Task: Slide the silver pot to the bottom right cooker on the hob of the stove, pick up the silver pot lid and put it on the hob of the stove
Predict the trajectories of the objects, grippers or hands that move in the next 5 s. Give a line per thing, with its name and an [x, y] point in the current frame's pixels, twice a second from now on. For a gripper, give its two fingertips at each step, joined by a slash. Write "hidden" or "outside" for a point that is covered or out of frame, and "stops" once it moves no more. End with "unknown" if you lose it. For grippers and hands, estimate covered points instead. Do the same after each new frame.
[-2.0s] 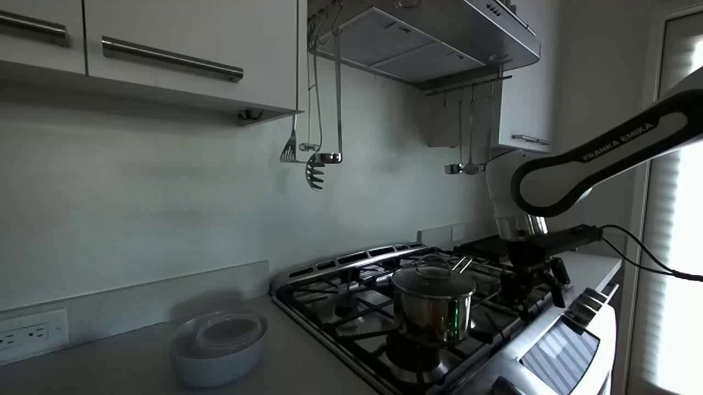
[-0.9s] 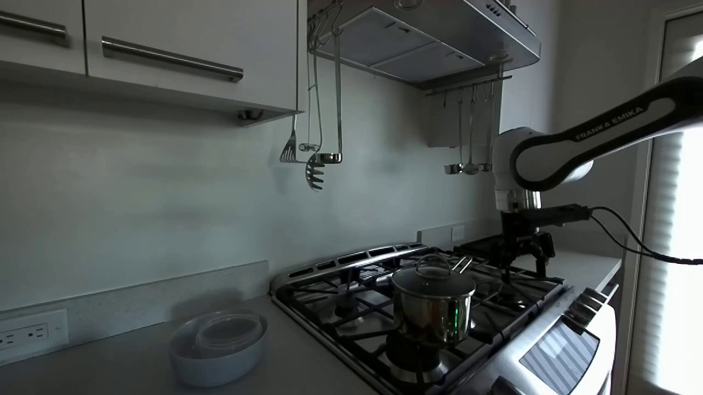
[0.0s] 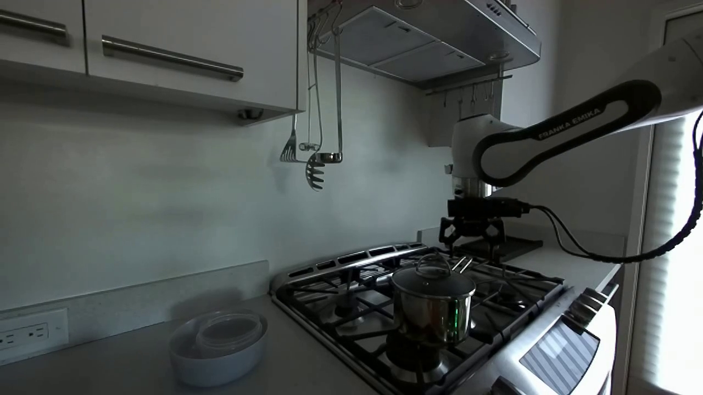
silver pot: [434, 308] [434, 308] [434, 308] [434, 308] [437, 310] [449, 314] [450, 312] [452, 304] stops
glass pot lid with silver handle: [433, 279] [433, 279] [433, 279] [433, 279] [436, 280] [449, 283] [450, 281] [453, 275] stops
gripper: [488, 257]/[453, 256] [476, 262]/[443, 261] [470, 264]/[455, 263] [478, 264]/[446, 261] [474, 271]/[457, 269] [473, 271]/[460, 269] [475, 271]/[463, 268] [482, 269]/[470, 267] stops

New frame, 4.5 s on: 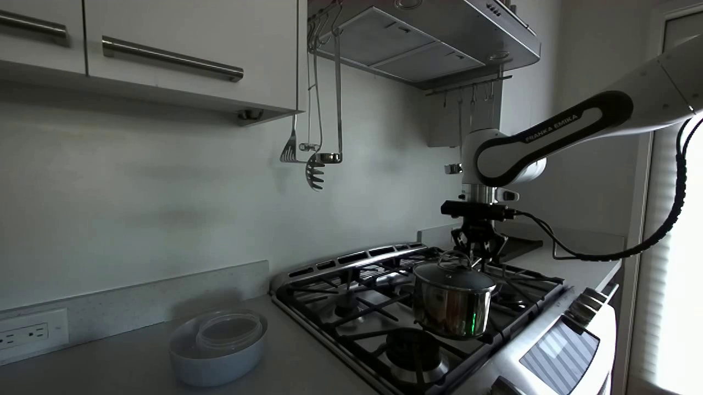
silver pot: [454, 302] [452, 302] [451, 303] [449, 297] [453, 294] [458, 291] [464, 288] [471, 285] [474, 284] [477, 282] [484, 278]
glass pot lid with silver handle: [455, 274] [453, 274] [452, 274] [450, 272] [453, 269] [458, 267] [465, 265] [472, 262] [475, 261] [478, 259] [485, 256]
gripper: [483, 270]/[471, 267] [482, 270]/[471, 267] [481, 269]/[469, 266] [478, 258]/[466, 256] [484, 263]/[473, 261] [489, 261]/[478, 259] [496, 260]/[485, 257] [504, 258]/[493, 255] [507, 257]/[496, 255] [510, 258]/[499, 256] [519, 256]/[508, 253]

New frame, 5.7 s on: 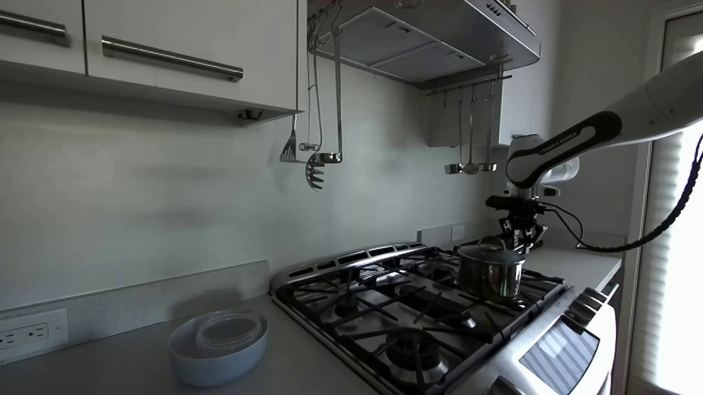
silver pot: [491, 272] [496, 270] [500, 269] [501, 269] [503, 267] stops
glass pot lid with silver handle: [492, 251] [497, 250] [500, 249] [501, 249] [503, 248] stops
gripper: [525, 253]/[515, 250] [530, 252]/[520, 249] [530, 252]/[520, 250] [528, 248]/[518, 245] [530, 247]/[520, 244] [532, 246]/[522, 244] [534, 247]/[524, 244] [535, 247]/[523, 243] [541, 237]/[514, 230] [539, 223]/[510, 219] [535, 214]/[506, 212]

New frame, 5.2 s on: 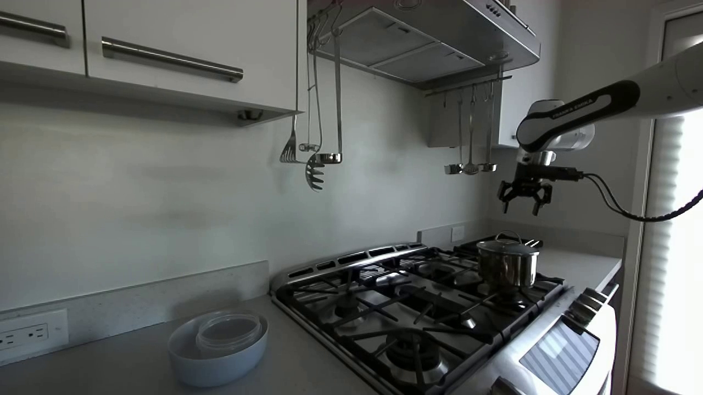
glass pot lid with silver handle: [507, 246] [507, 246] [507, 246] [507, 246] [507, 246] [507, 246] [507, 244] [500, 231] [489, 230] [478, 233] [467, 237]
gripper: [533, 215]/[505, 213] [526, 212]/[505, 210] [524, 217]/[510, 219] [518, 221]/[508, 224] [513, 229]/[503, 233] [507, 236]/[503, 238] [506, 236]/[504, 237] [499, 223]/[498, 223] [481, 212]/[481, 213] [465, 222]/[465, 223] [464, 225]/[464, 226]

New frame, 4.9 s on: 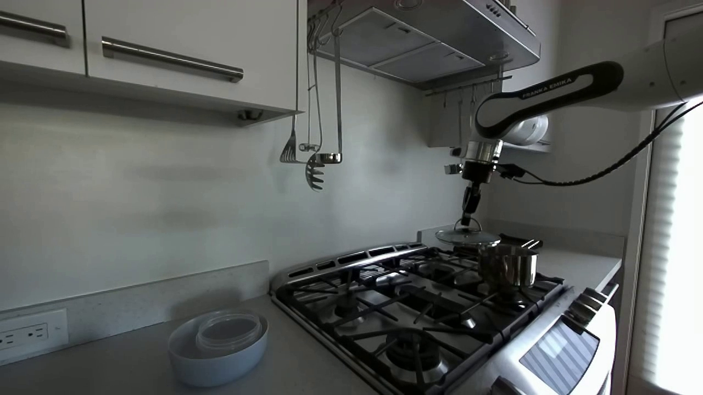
glass pot lid with silver handle: [468, 235] [462, 252] [456, 270] [453, 284] [453, 289] [453, 295] [453, 298] stops
gripper: [464, 224]/[465, 225] [450, 235]/[451, 236] [449, 257]/[450, 259] [447, 269]/[448, 271] [445, 275]/[445, 277] [448, 281]/[448, 283] [450, 284]/[450, 286] [450, 285]/[450, 287] [450, 286]/[449, 288] [450, 285]/[449, 290] [452, 261]/[449, 273]

